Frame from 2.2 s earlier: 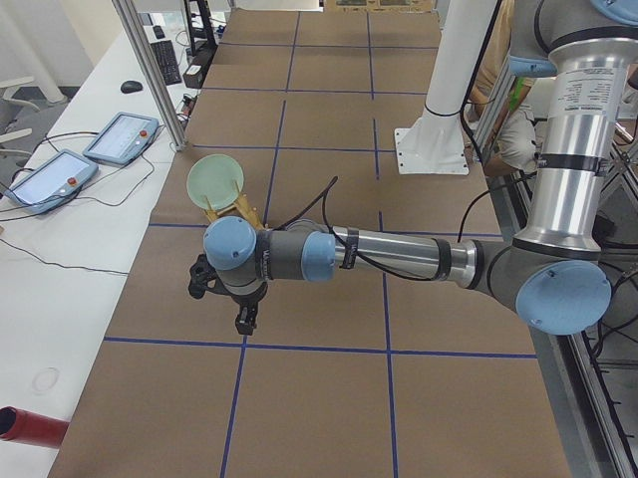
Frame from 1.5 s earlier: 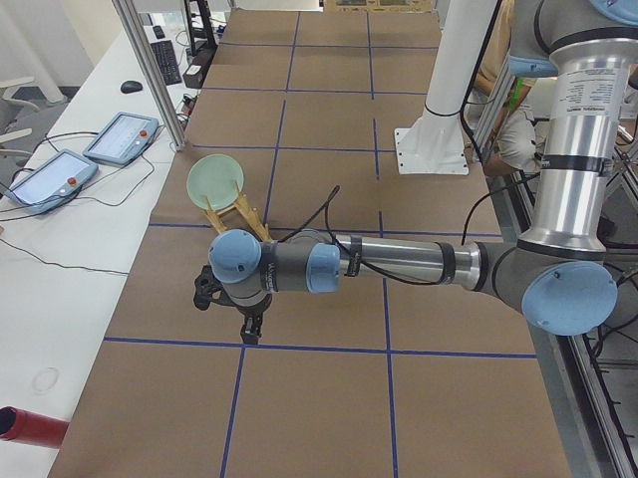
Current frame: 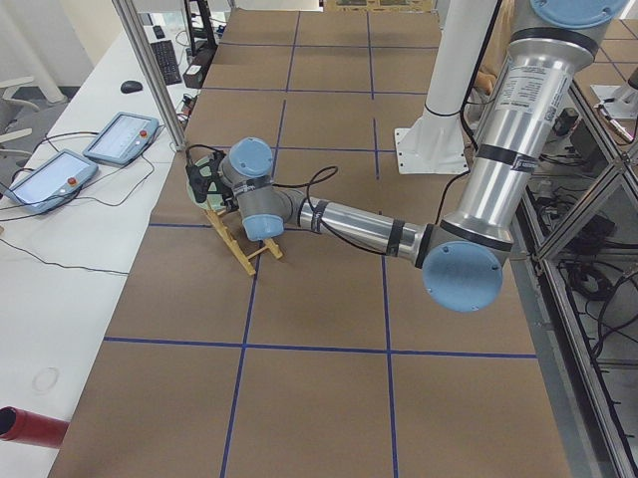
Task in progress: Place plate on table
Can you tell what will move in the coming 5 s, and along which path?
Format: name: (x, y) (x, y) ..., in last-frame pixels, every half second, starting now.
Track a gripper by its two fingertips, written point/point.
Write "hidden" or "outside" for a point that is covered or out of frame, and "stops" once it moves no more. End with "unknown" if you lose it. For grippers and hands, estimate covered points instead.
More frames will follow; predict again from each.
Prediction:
pale green plate: (215, 182) (215, 182) (215, 182) (215, 182) (215, 182) (213, 170) (209, 149) (238, 149) (285, 162) (332, 174) (335, 179)
robot's left gripper: (224, 208)/(214, 177) (215, 178)/(205, 149) (216, 175)/(208, 150) (211, 170)/(205, 151) (208, 167)/(203, 151) (205, 157)/(205, 156) (202, 123)/(201, 123) (228, 98)/(228, 97) (288, 122)/(288, 121) (323, 162)/(323, 162) (324, 167)/(323, 166)

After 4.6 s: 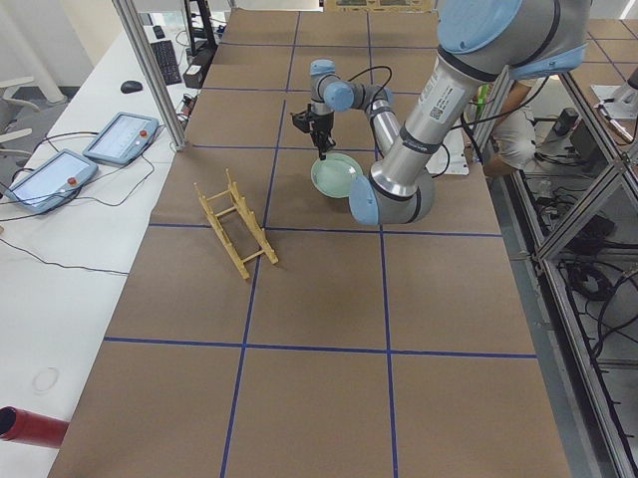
robot's left gripper: (324, 164)/(324, 163) (323, 166)/(323, 166) (313, 158)/(309, 150) (276, 165)/(276, 151) (230, 229)/(242, 207) (262, 330)/(274, 295) (296, 366)/(302, 328) (291, 348)/(293, 310) (282, 336)/(283, 299) (280, 337)/(284, 301) (283, 346)/(286, 309)

